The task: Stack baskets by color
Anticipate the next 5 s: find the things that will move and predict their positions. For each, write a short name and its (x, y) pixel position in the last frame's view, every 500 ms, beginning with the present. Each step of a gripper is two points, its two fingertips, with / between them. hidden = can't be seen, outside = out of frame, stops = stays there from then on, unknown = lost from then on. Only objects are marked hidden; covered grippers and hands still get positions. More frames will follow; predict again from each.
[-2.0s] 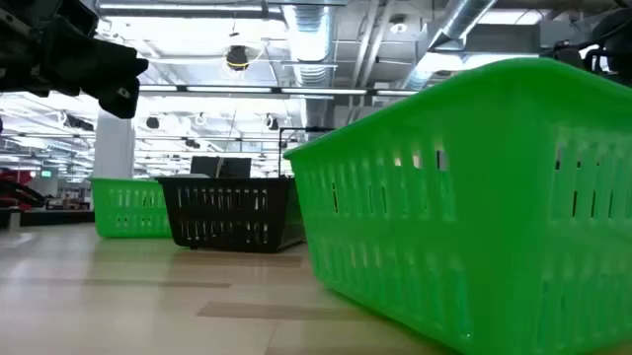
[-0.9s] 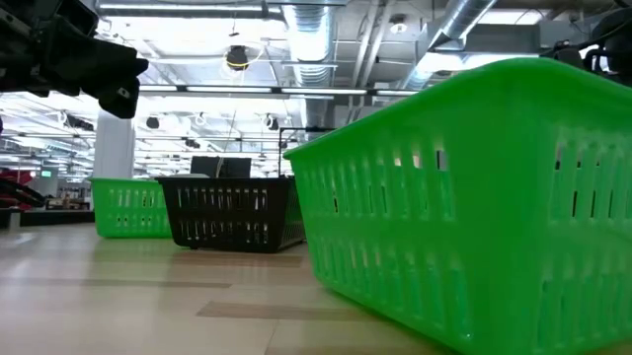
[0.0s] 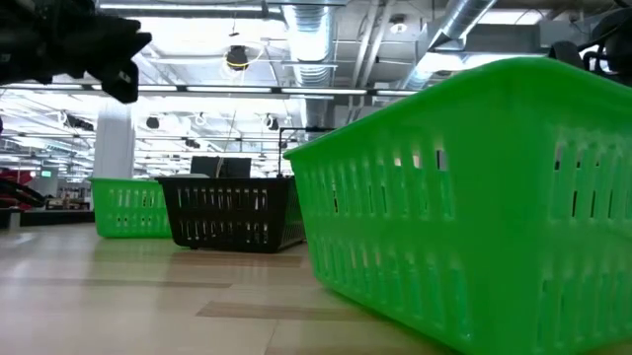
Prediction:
robot's left gripper: (147, 34)/(139, 26) (145, 8)/outside (155, 8)/outside (176, 30)/(170, 3) (192, 23)/outside (194, 25)/outside (194, 25)/outside (194, 27)/(194, 2) (194, 26)/(194, 1) (191, 30)/outside (191, 30)/outside
robot's right gripper: (480, 110)/(479, 127) (479, 111)/(479, 128) (486, 41)/(482, 61) (478, 89)/(488, 98) (578, 113)/(586, 131) outside outside outside outside outside outside

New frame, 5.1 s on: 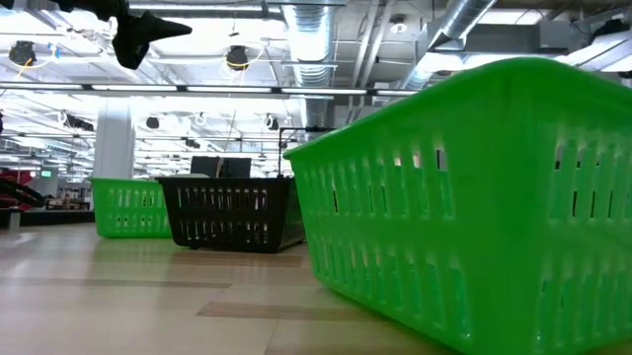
white plastic bin: hidden hidden hidden hidden (506, 1) (326, 33) (257, 111) (235, 131) (243, 150) (249, 165) (253, 174)
robot's left gripper: (191, 30)/outside (191, 31)/outside (191, 31)/outside (191, 31)/outside (190, 28)/outside (188, 24)/outside (175, 5)/outside outside outside outside outside
robot's right gripper: outside outside outside outside outside (311, 19)/(311, 19) (253, 98)/(253, 98) (230, 116)/(230, 116) (238, 138)/(238, 138) (246, 147)/(245, 146) (253, 155)/(247, 144)

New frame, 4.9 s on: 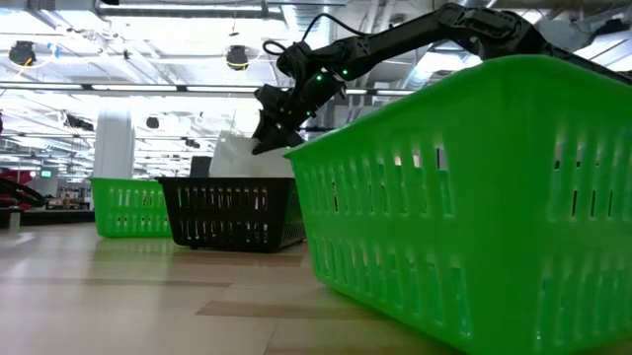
white plastic bin: (253, 176) (255, 169) (255, 181) (255, 181) (255, 181) (255, 181) (256, 181) (257, 185) (255, 188) (252, 199) (252, 199)
robot's left gripper: outside outside outside outside outside outside outside outside outside outside (164, 11)/outside
robot's right gripper: (252, 154)/(248, 146) (259, 132)/(254, 118) (291, 147)/(282, 143) (289, 180)/(275, 175) (286, 191)/(278, 187) (283, 192)/(283, 191) (285, 186)/(285, 186) (291, 176)/(291, 176) (292, 176)/(288, 174) (295, 151)/(287, 149) (285, 66)/(276, 78)

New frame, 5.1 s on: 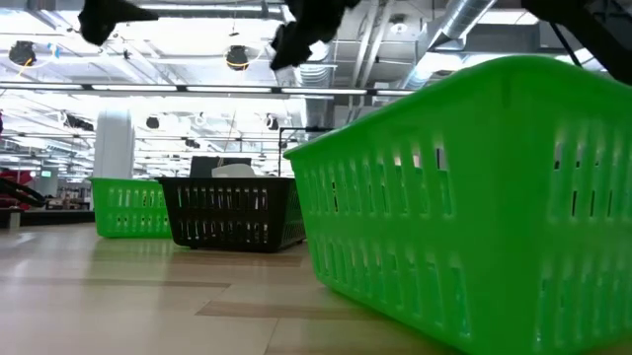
white plastic bin: hidden hidden hidden hidden hidden hidden (25, 198) (62, 202) (69, 202) stops
robot's left gripper: (158, 21)/outside (91, 80)/(94, 49) (34, 110)/(32, 80) outside outside outside (102, 201)/(87, 206) (176, 132)/(161, 125) (157, 50)/(138, 32) outside outside
robot's right gripper: (282, 50)/(270, 65) (213, 6)/(203, 37) outside outside outside outside outside outside outside outside outside

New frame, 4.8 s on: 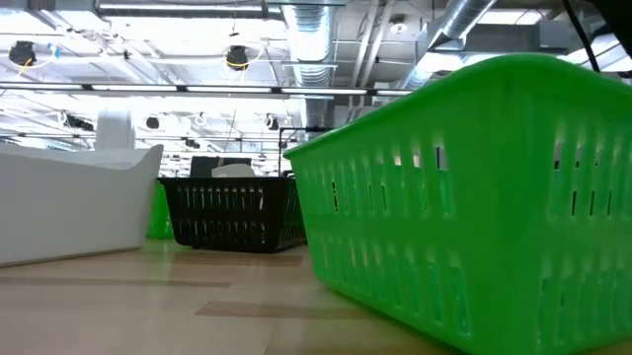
white plastic bin: (69, 202) (69, 202) (69, 202) (69, 202) (85, 182) (142, 107) (206, 49) (263, 106) (268, 110) (274, 121) (276, 135)
black slotted basket: (235, 213) (235, 213) (235, 213) (235, 213) (261, 214) (268, 214) stops
green slotted basket: (141, 208) (141, 208) (141, 208) (141, 208) (169, 209) (176, 209) stops
robot's right gripper: outside outside (0, 142)/outside (48, 183)/(40, 176) (73, 215)/(72, 213) outside (224, 68)/(224, 68) (265, 115)/(265, 115) (266, 115)/(266, 115) (288, 127)/(287, 127) (290, 149)/(290, 149)

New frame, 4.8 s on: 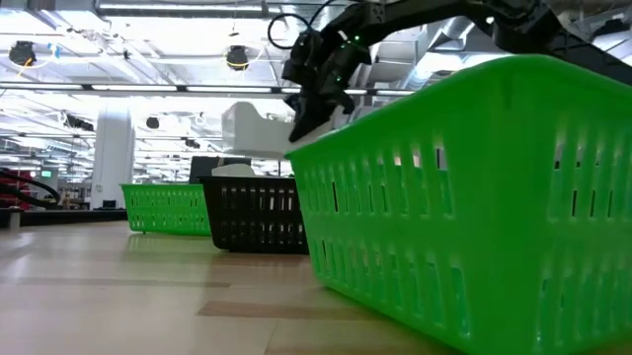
white plastic bin: (278, 133) (274, 137) (272, 140) (273, 140) (274, 140) (274, 138) (274, 137) (267, 161) (263, 177) (262, 182) (261, 184)
robot's right gripper: (289, 141)/(289, 141) (290, 145)/(290, 145) (287, 146)/(287, 146) (291, 148)/(291, 148) (292, 148)/(291, 148) (292, 148)/(291, 148) (290, 147)/(289, 147) (288, 157)/(288, 157) (288, 176)/(287, 176) (300, 166)/(290, 166) (319, 107)/(313, 112)

